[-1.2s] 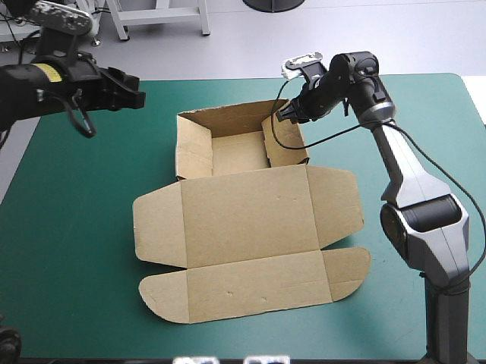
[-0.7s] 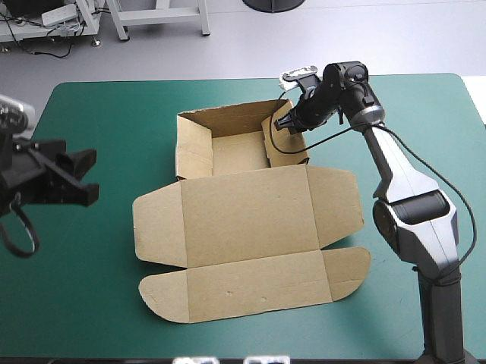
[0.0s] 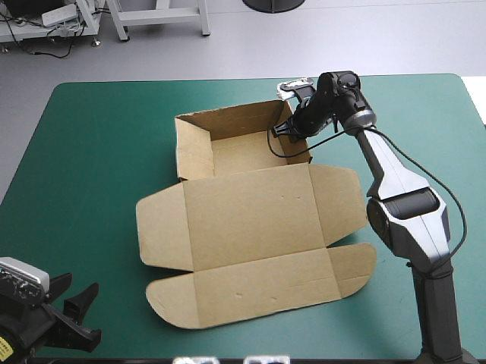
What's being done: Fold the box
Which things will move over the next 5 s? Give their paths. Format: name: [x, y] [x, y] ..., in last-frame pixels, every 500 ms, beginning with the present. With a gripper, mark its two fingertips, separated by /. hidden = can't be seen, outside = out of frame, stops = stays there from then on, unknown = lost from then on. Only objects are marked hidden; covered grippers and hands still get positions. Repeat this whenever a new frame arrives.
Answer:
open brown cardboard box: [253, 219] [295, 197] [378, 165] [437, 191] [423, 215] [410, 239] [407, 244] stops
left gripper: [71, 274]/[97, 284] [72, 285]/[94, 293] [67, 284]/[89, 291] [67, 284]/[89, 290] [67, 284]/[89, 290] [67, 284]/[89, 290] [62, 277]/[85, 284] [56, 269]/[79, 276] [52, 266]/[75, 272] [62, 272]/[80, 277] [77, 279]/[90, 283]
right gripper: [293, 141]/[300, 139] [317, 112]/[324, 109] [362, 73]/[369, 70] outside outside [480, 177]/[484, 174] outside outside outside [419, 281]/[438, 282] [393, 297]/[406, 293]

